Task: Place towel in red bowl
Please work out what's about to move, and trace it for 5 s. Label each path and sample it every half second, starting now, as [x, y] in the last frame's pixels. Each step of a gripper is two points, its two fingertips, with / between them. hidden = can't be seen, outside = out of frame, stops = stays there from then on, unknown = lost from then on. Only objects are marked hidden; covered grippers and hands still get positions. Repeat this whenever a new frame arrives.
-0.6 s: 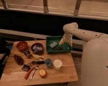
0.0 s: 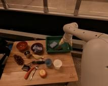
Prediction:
robot's right gripper: [61, 44]/[72, 45] [61, 44]/[72, 45] [61, 44]/[72, 45] [61, 44]/[72, 45] [55, 43]/[65, 43] [44, 42]/[54, 40] [43, 42]/[53, 40] [37, 46]/[47, 43] [34, 47]/[43, 44] [34, 47]/[43, 44] [32, 48]/[40, 45]

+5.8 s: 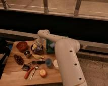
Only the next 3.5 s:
lavender-gray towel: [37, 49] [35, 46] [33, 43] [30, 41] [27, 39] [24, 41] [22, 43] [22, 45]
robot's right gripper: [34, 49]/[40, 47] [36, 48]/[38, 48] [35, 44]/[36, 44] [29, 38]/[30, 38] [27, 38]/[28, 37] [26, 39]/[27, 39] [21, 42]/[24, 40] [20, 44]/[26, 40]

